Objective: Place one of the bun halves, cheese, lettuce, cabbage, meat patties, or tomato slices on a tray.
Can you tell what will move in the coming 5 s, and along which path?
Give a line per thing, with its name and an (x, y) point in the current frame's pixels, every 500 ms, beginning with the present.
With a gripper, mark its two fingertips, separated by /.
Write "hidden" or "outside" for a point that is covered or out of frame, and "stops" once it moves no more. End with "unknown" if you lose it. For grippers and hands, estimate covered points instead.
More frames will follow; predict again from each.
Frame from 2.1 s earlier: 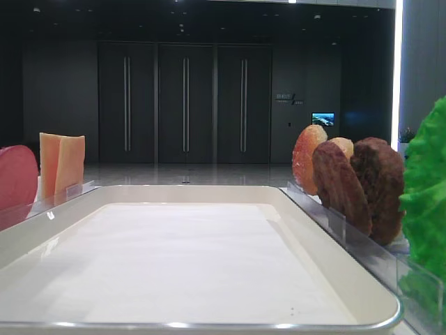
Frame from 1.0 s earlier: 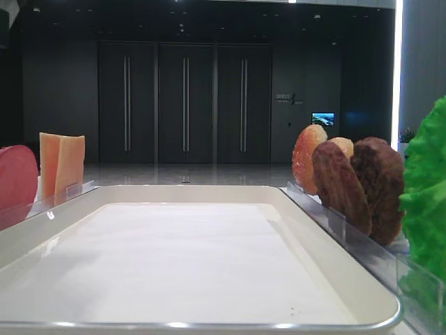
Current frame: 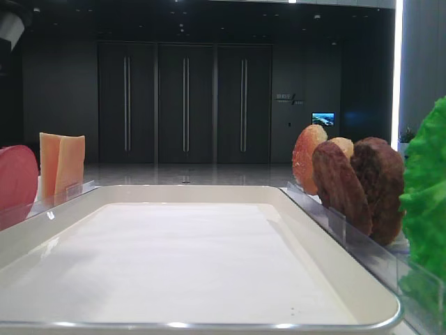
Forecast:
toasted bottom bun half: hidden hidden (3, 115) (12, 90) (34, 95) (108, 106) (133, 122) (162, 171) (147, 187) (160, 198) (167, 203)
robot's left gripper: outside outside outside outside (11, 83)/(28, 77) (98, 107)/(115, 97) (127, 118)/(140, 105) (164, 157)/(176, 143) (147, 183)/(158, 171) (161, 182)/(171, 169) (163, 197)/(173, 184)

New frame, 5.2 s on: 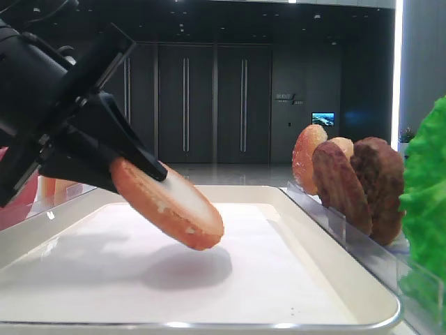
toasted bottom bun half: (167, 204) (156, 221) (152, 228) (148, 237) (144, 247) (139, 256) stops
robot's left gripper: (163, 197)/(174, 182) (150, 215)/(188, 162) (138, 230)/(182, 175) (133, 226)/(178, 174) (117, 226)/(167, 179) (99, 191)/(152, 150) (68, 168)/(123, 134) outside outside outside outside

